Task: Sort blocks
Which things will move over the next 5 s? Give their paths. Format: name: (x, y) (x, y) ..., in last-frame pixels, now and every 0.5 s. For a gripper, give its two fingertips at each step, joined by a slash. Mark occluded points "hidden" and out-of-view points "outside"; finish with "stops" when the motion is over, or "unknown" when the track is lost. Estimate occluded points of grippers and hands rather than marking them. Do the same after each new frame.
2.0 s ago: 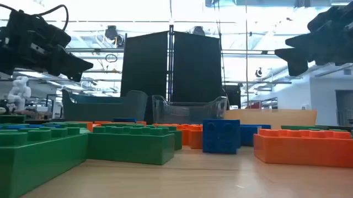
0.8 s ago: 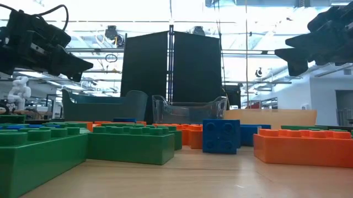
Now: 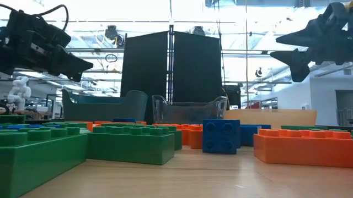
robot's left gripper: (91, 67)/(91, 66) (97, 61)/(97, 61) (92, 15)/(91, 14) (88, 5)/(87, 4) outside outside (131, 25)/(131, 25) (88, 30)/(89, 30) (41, 49)/(45, 46) outside/(18, 75) outside/(4, 98)
robot's right gripper: (276, 47)/(270, 60) (273, 49)/(269, 63) (273, 48)/(269, 63) (273, 48)/(269, 63) (280, 20)/(274, 35) outside outside outside/(268, 11) (267, 10)/(266, 21) (266, 16)/(264, 28) (266, 19)/(264, 30)

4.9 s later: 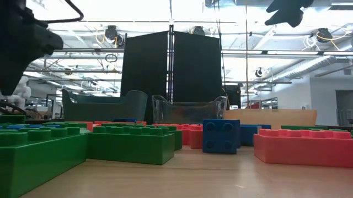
green block: hidden hidden hidden hidden (18, 102) (67, 88) (107, 81) (105, 97) hidden hidden hidden
robot's left gripper: outside/(4, 95) outside outside outside (40, 107)/(50, 104) (112, 73)/(118, 71) (104, 85)/(109, 84) (104, 97)/(109, 97) (108, 95)/(116, 94) (130, 61)/(137, 54) (76, 44)/(78, 28)
robot's right gripper: (266, 18)/(264, 30) (266, 19)/(264, 30) (266, 19)/(264, 30) (265, 19)/(264, 30) (265, 19)/(264, 30) (265, 19)/(264, 30) (265, 18)/(263, 30) (260, 23)/(259, 34) stops

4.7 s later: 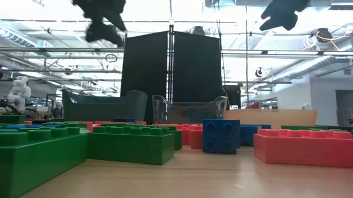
green block: (10, 122) (10, 122) (10, 122) (10, 122) (20, 108) (74, 59) (108, 69) (113, 93) hidden hidden hidden
robot's left gripper: (120, 44)/(124, 31) (46, 49)/(47, 31) outside outside outside (95, 60)/(100, 59) (112, 70)/(116, 71) (112, 93)/(116, 93) (107, 105)/(112, 105) (115, 91)/(125, 89) (134, 34)/(137, 25)
robot's right gripper: (260, 25)/(259, 35) (260, 25)/(259, 36) (265, 30)/(263, 40) (268, 33)/(265, 42) (269, 35)/(267, 44) (267, 33)/(265, 42) (266, 32)/(265, 42) (265, 32)/(265, 42) (262, 28)/(262, 39) stops

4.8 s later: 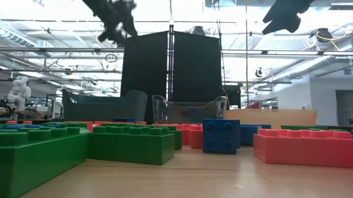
green block: (117, 131) (117, 131) (117, 131) (117, 131) (118, 131) (122, 124) (133, 87) (137, 57) (123, 67) (122, 97) hidden
robot's left gripper: (134, 47)/(141, 41) (136, 44)/(134, 35) (140, 81)/(132, 73) (134, 92)/(122, 85) (126, 135)/(111, 133) (118, 146)/(109, 146) (127, 118)/(121, 114) (145, 60)/(147, 58) (121, 66)/(126, 66) (123, 98)/(129, 98) (122, 101)/(132, 100)
robot's right gripper: (262, 28)/(261, 39) (258, 35)/(258, 45) (254, 44)/(255, 53) (255, 53)/(254, 59) (257, 55)/(255, 61) (257, 55)/(255, 61) (258, 55)/(256, 62) (257, 55)/(256, 61) (253, 52)/(252, 59) stops

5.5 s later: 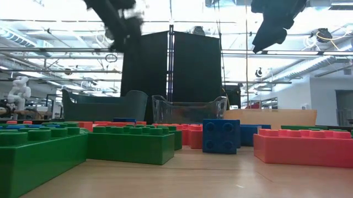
green block: (64, 129) (64, 129) (64, 129) (64, 129) (69, 129) (79, 129) (99, 115) (121, 68) (127, 51) (126, 68) (125, 85)
robot's left gripper: (138, 59)/(146, 54) (108, 42)/(112, 28) (74, 90)/(87, 84) (46, 114)/(61, 112) (54, 131)/(68, 130) (56, 144)/(67, 143) (87, 119)/(87, 119) (112, 74)/(112, 74) (122, 53)/(122, 53) (115, 74)/(115, 74) (116, 85)/(120, 86)

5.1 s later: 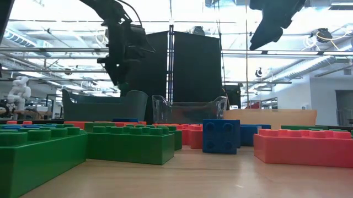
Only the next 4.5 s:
green block: (125, 88) (126, 77) (127, 67) (128, 58) (130, 58) (132, 57) hidden hidden hidden hidden
robot's left gripper: (116, 85)/(120, 86) (126, 75)/(134, 71) (123, 62)/(131, 58) (117, 63)/(125, 60) (120, 63)/(127, 59) (122, 62)/(129, 58) (123, 62)/(131, 57) (120, 63)/(127, 59) (110, 64)/(117, 62) (104, 70)/(109, 63)
robot's right gripper: (249, 49)/(248, 56) (209, 18)/(214, 26) (153, 19)/(159, 30) (141, 35)/(147, 43) (141, 38)/(148, 45) (137, 44)/(143, 51) (134, 52)/(140, 59) (134, 61)/(141, 69) (143, 40)/(146, 49) (229, 3)/(224, 18)

